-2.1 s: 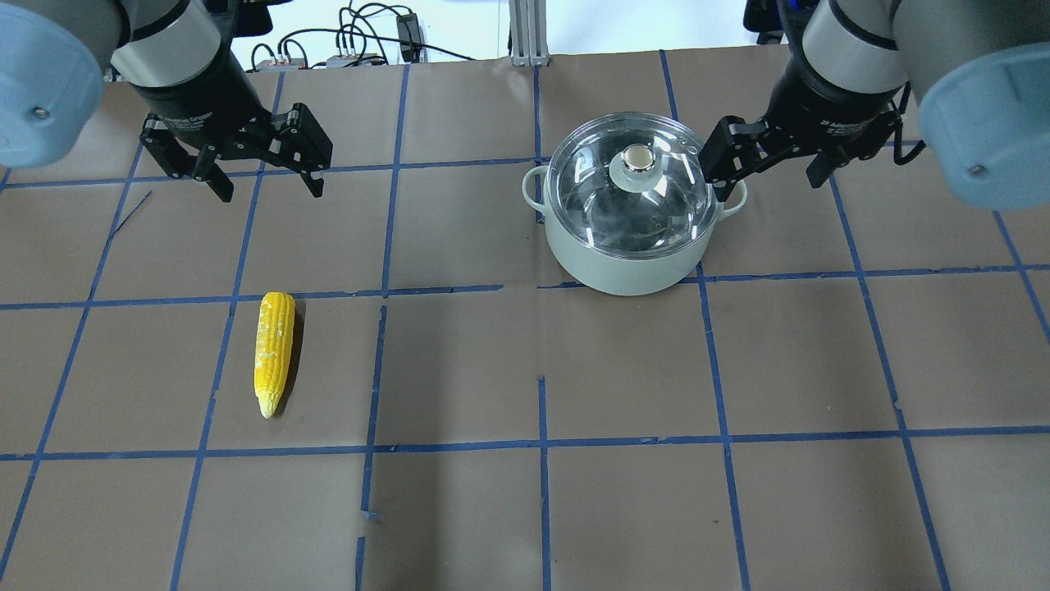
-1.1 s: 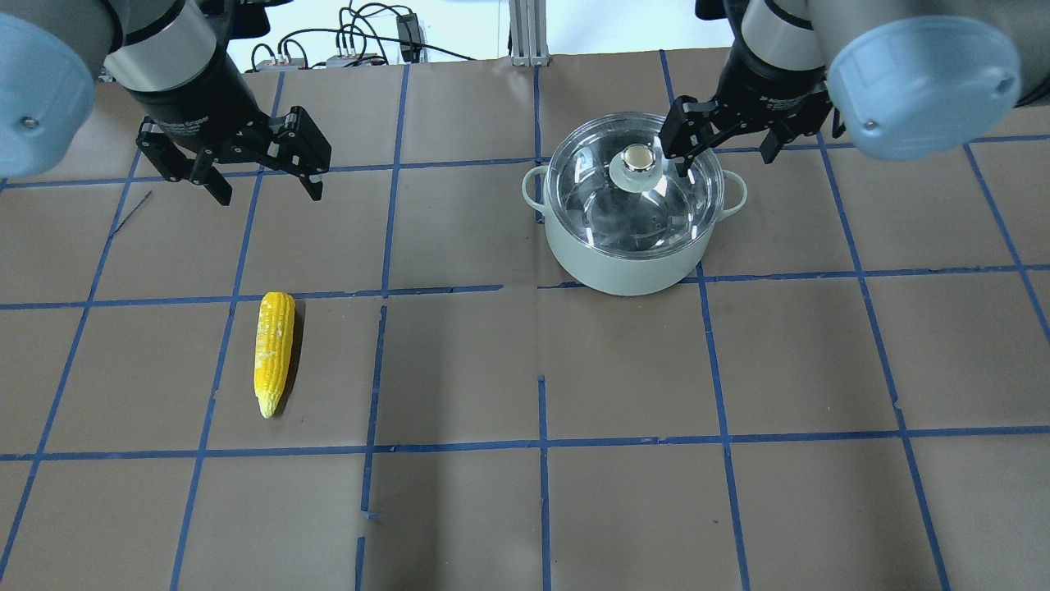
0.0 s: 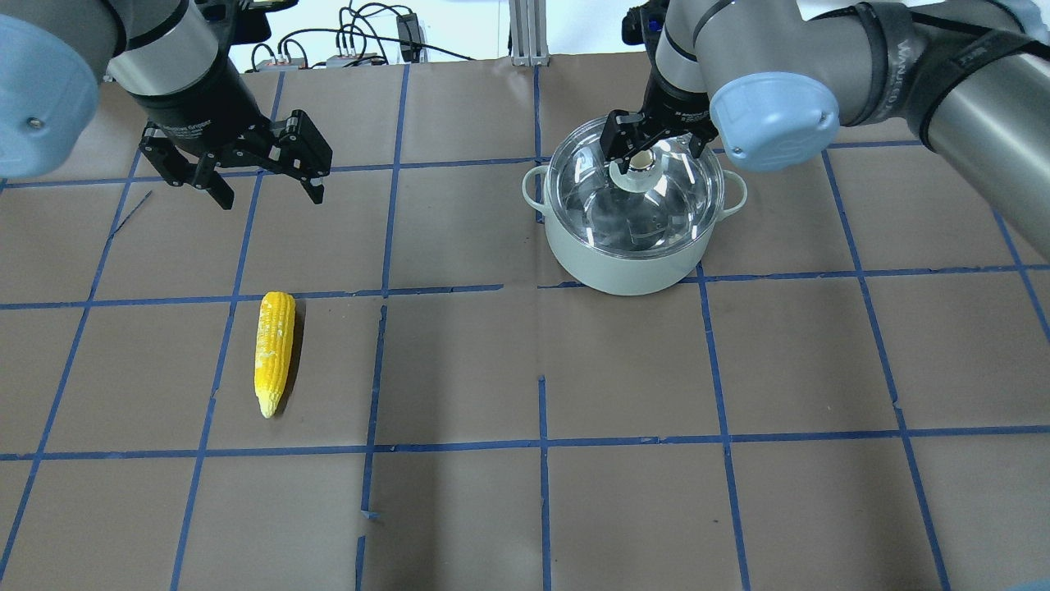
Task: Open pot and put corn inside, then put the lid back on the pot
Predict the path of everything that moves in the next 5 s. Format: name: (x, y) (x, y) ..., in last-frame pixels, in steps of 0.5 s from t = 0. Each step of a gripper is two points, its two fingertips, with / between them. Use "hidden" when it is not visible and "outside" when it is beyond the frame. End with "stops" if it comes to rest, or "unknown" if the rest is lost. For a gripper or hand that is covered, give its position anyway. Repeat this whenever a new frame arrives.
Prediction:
glass pot lid: (632, 184) (632, 184) (632, 184) (641, 179) (651, 174) (683, 170) (746, 214) (762, 240) (766, 240) (773, 243) (778, 249)
yellow corn cob: (274, 351) (274, 351) (274, 351) (274, 351) (274, 351) (274, 351) (274, 351) (274, 351) (274, 351) (288, 344) (354, 307)
robot's left gripper: (234, 203)/(317, 198) (235, 204)/(317, 200) (237, 202)/(319, 197) (238, 201)/(319, 196) (236, 197)/(318, 192) (230, 218)/(308, 214) (220, 271)/(285, 269) (236, 320)/(292, 318) (252, 332)/(304, 330) (272, 329)/(296, 328) (336, 291)/(354, 290)
robot's right gripper: (618, 159)/(683, 146) (604, 166)/(664, 154) (604, 166)/(657, 155) (616, 166)/(650, 159) (627, 157)/(662, 149) (663, 140)/(704, 132) (728, 188)/(774, 180) (740, 210)/(787, 203) (745, 209)/(792, 203) (753, 209)/(800, 203) (756, 218)/(802, 213)

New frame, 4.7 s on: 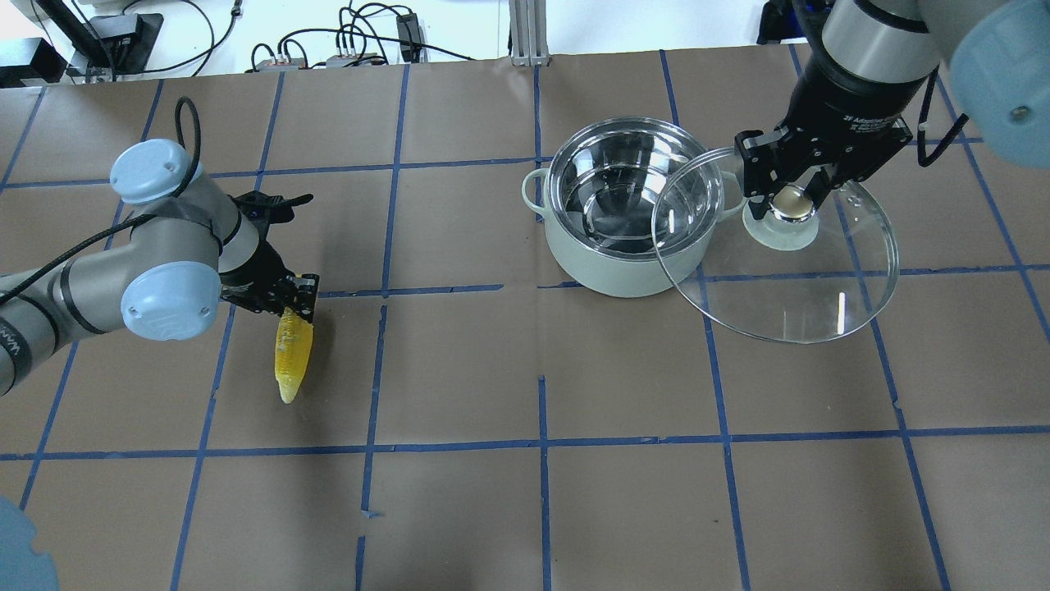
glass pot lid: (776, 245) (779, 252) (783, 259) (784, 265) (784, 269) (777, 267) (757, 251) (699, 200) (651, 178) (642, 181) (635, 186)
yellow corn cob: (294, 341) (395, 284) (495, 227) (567, 187) (593, 173) (617, 187) (650, 207) stops
robot's left gripper: (289, 318)/(306, 318) (376, 264)/(394, 263) (492, 187)/(510, 186) (568, 153)/(586, 152) (584, 141)/(603, 141) (556, 134)/(616, 133) (463, 117)/(529, 114) (313, 150)/(386, 146) (238, 191)/(320, 186) (228, 181)/(314, 177) (237, 175)/(321, 172)
robot's right gripper: (755, 212)/(801, 207) (758, 219)/(804, 214) (762, 226)/(809, 221) (764, 237)/(810, 231) (763, 239)/(810, 233) (763, 240)/(810, 234) (739, 222)/(783, 218) (680, 172)/(719, 165) (635, 148)/(671, 140) (623, 151)/(657, 143) (618, 164)/(652, 156)

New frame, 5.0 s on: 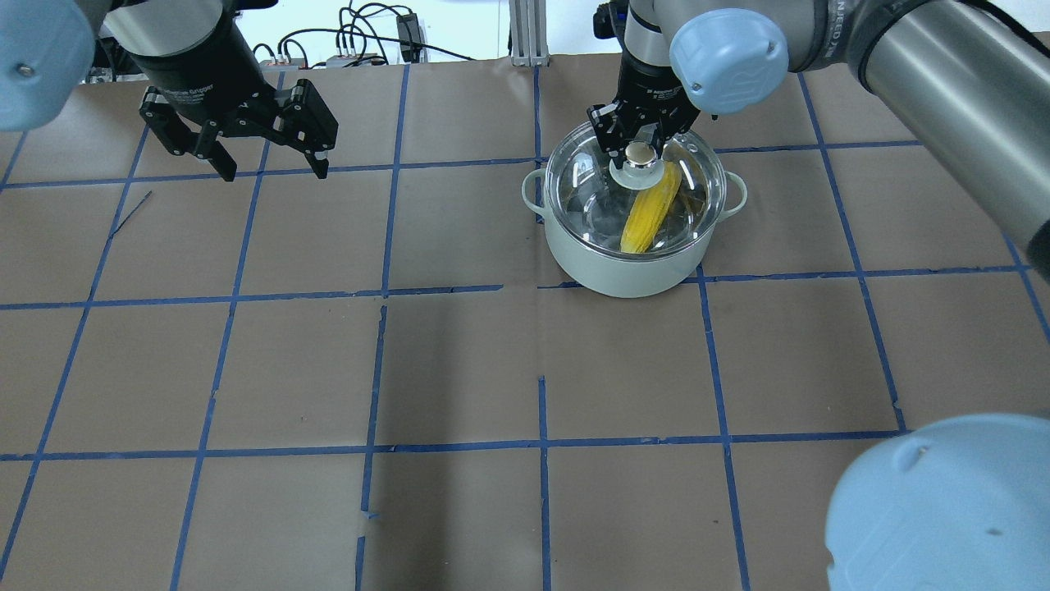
robot's right gripper: (618, 164)/(652, 156) (617, 168)/(650, 160) (618, 168)/(651, 159) (617, 164)/(651, 156) (605, 160)/(664, 146) (625, 163)/(691, 148) (695, 163)/(773, 151) (714, 167)/(798, 156) (713, 183)/(796, 172) (713, 188)/(795, 177) (676, 160)/(755, 150)

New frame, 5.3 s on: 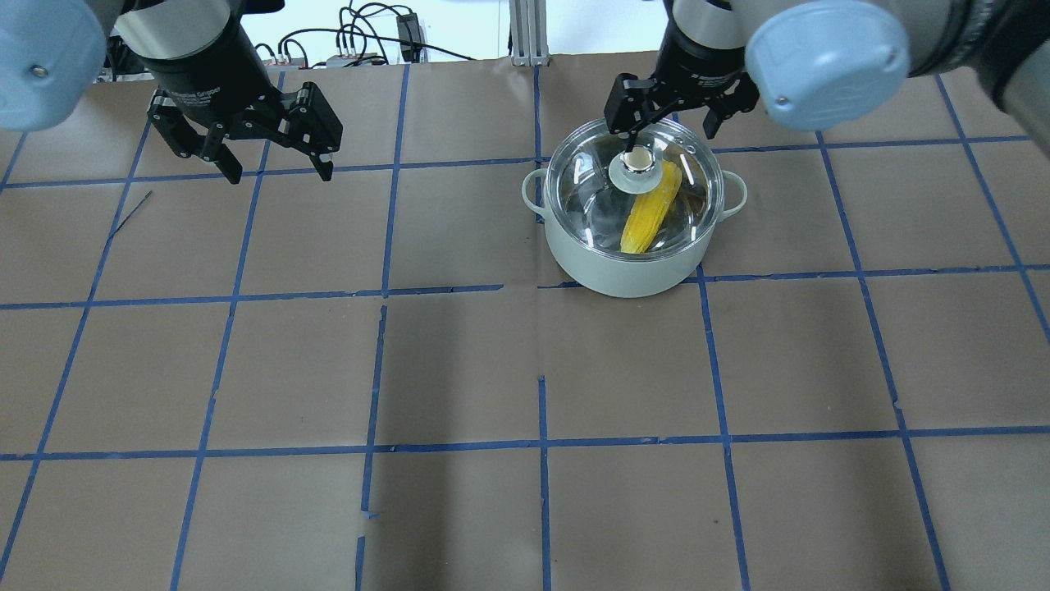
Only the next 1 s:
robot's right gripper: (629, 146)/(703, 135) (587, 146)/(651, 136) (598, 152)/(659, 142)

